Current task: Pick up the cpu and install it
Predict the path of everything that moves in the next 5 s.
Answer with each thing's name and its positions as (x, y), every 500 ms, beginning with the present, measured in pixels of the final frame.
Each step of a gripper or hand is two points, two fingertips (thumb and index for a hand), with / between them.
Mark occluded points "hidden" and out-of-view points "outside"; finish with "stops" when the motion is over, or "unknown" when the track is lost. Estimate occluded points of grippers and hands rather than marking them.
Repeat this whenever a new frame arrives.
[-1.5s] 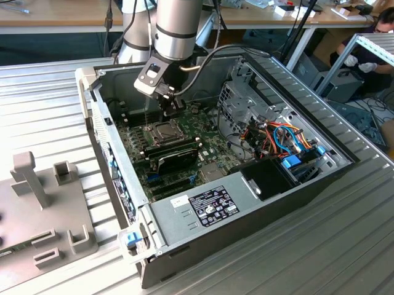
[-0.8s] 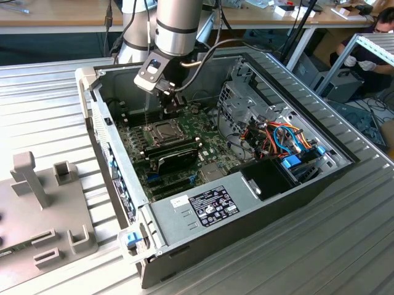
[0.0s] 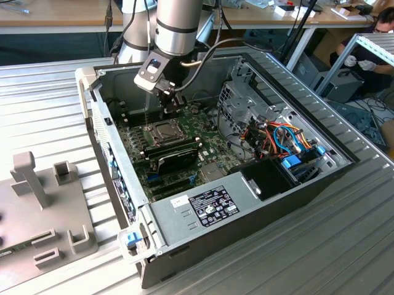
white-gloved hand on the left: (355, 59)/(356, 62) (355, 59)/(356, 62) (355, 59)/(356, 63) (355, 59)/(356, 62) (355, 58)/(356, 61) (353, 57)/(353, 61) (343, 57)/(340, 62) (335, 60)/(331, 65) (328, 66)/(324, 70) (324, 69)/(321, 73) (324, 71)/(321, 74)
white-gloved hand on the right: (361, 61)/(358, 63) (360, 62)/(358, 64) (360, 63)/(357, 65) (360, 64)/(357, 66) (360, 62)/(356, 66) (363, 60)/(359, 66) (374, 59)/(372, 63) (370, 72)/(369, 78) (367, 79)/(366, 86) (363, 78)/(363, 85) (363, 77)/(363, 84)
gripper: (166, 115)/(166, 115) (166, 116)/(166, 115) (161, 117)/(161, 117) (155, 118)/(155, 118) (150, 120)/(150, 120) (147, 121)/(147, 121) (144, 121)/(144, 121) (142, 119)/(142, 119) (141, 117)/(141, 117) stops

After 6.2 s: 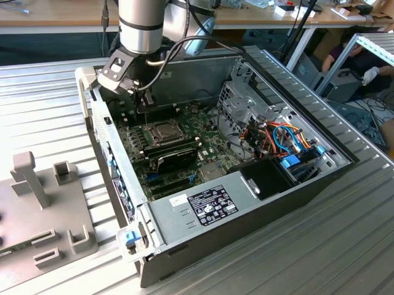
white-gloved hand on the left: (326, 72)/(323, 75) (326, 72)/(323, 75) (326, 72)/(323, 75) (326, 72)/(323, 75) (324, 71)/(321, 74) (330, 67)/(327, 71) (348, 59)/(346, 64) (355, 56)/(354, 60) (359, 53)/(358, 57) (362, 51)/(363, 54) (364, 49)/(366, 52)
white-gloved hand on the right: (363, 77)/(363, 85) (363, 77)/(363, 85) (363, 77)/(363, 85) (363, 77)/(363, 85) (363, 77)/(363, 85) (362, 73)/(362, 79) (361, 62)/(360, 65) (363, 58)/(361, 61) (365, 57)/(363, 60) (367, 55)/(366, 58) (369, 54)/(367, 57)

